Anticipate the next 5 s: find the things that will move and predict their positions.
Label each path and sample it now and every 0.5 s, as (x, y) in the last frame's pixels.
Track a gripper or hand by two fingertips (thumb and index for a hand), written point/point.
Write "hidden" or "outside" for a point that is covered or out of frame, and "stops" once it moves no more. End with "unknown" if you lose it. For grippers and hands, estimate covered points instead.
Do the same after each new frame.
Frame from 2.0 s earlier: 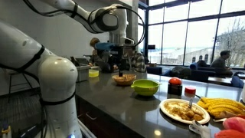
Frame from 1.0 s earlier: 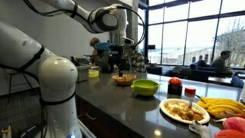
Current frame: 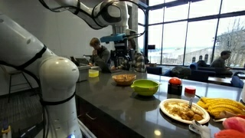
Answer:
gripper: (129, 69)/(117, 68) (125, 62)/(113, 63) (125, 60)/(114, 61) (127, 61)/(115, 61) (125, 63)/(113, 62) (120, 66)/(109, 65) (120, 63)/(109, 63) (118, 60)/(108, 61) (123, 63)/(114, 64) (124, 66)/(115, 66) (123, 72)/(114, 71)

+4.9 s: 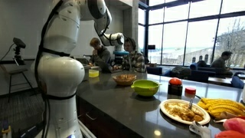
gripper: (123, 71)/(114, 71) (123, 70)/(114, 70) (123, 69)/(114, 69) (129, 67)/(120, 67) (129, 72)/(121, 72) (131, 75)/(123, 74) (130, 77)/(122, 76) (128, 79)/(119, 78) (127, 79)/(119, 78) (126, 80)/(120, 79) (124, 80)/(123, 80)

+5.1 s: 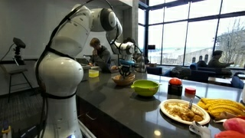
gripper: (124, 80)/(123, 80) (123, 78)/(123, 78) (121, 68)/(119, 68) (124, 75)/(117, 74) (125, 77)/(116, 76) (121, 77)/(112, 76) (119, 78)/(110, 76) (117, 77)/(109, 75) (122, 74)/(114, 72) (122, 78)/(114, 74) (122, 81)/(115, 76)

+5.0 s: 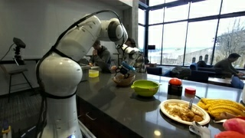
gripper: (122, 81)/(115, 76) (123, 80)/(115, 76) (121, 79)/(112, 76) (129, 80)/(119, 80) (130, 78)/(121, 81) (129, 76)/(121, 79) (127, 79)/(119, 83) (126, 76)/(119, 81) (128, 73)/(121, 79) (129, 73)/(123, 79) (135, 75)/(128, 80)

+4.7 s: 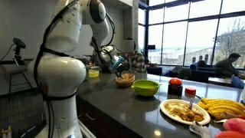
hand on the right: outside outside outside (1, 100)/(4, 100) (8, 95)/(12, 96) (31, 93)/(35, 95) (36, 92)/(40, 94) (37, 92)/(41, 93) (38, 90)/(41, 92) (27, 81)/(30, 82) (24, 41)/(21, 45)
gripper: (130, 73)/(124, 79) (137, 76)/(130, 81) (136, 71)/(128, 75) (135, 65)/(126, 67) (129, 61)/(120, 61) stops

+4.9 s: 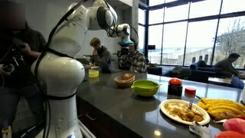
hand on the left: (4, 66)/(8, 73) (10, 66)/(14, 72) (11, 66)/(16, 73) (11, 66)/(16, 73) (9, 67)/(13, 74) (8, 67)/(11, 75) outside outside outside outside outside
hand on the right: (24, 44)/(20, 48) (26, 29)/(22, 30) (26, 29)/(23, 29) (26, 31)/(23, 32) (26, 43)/(23, 44) (26, 51)/(24, 52) outside outside outside outside outside

